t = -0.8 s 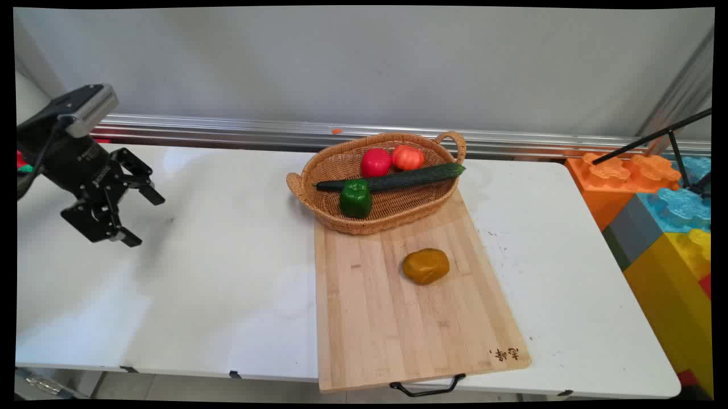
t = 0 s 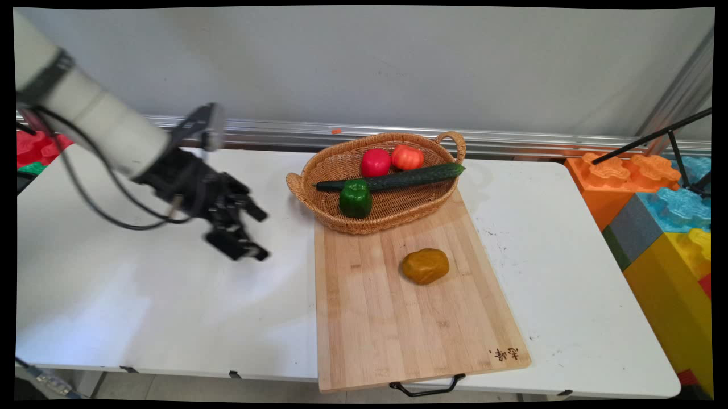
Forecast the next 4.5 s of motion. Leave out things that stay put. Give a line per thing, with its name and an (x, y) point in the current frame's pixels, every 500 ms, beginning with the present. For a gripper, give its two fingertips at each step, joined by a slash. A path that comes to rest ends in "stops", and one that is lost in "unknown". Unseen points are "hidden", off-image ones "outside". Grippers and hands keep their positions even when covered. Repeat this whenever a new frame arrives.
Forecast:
yellow-brown potato: (425, 266) (425, 266) (425, 266) (425, 266) (426, 266) (432, 256) (439, 231) (429, 190) (408, 173) (392, 170)
robot gripper: (265, 257)/(265, 217) (332, 263)/(327, 231) (399, 269)/(389, 244) (427, 277)/(415, 248) (433, 279)/(422, 250) (440, 271)/(429, 242) (447, 246)/(436, 218) (438, 202)/(429, 178) (417, 182)/(409, 161) (402, 178)/(395, 158)

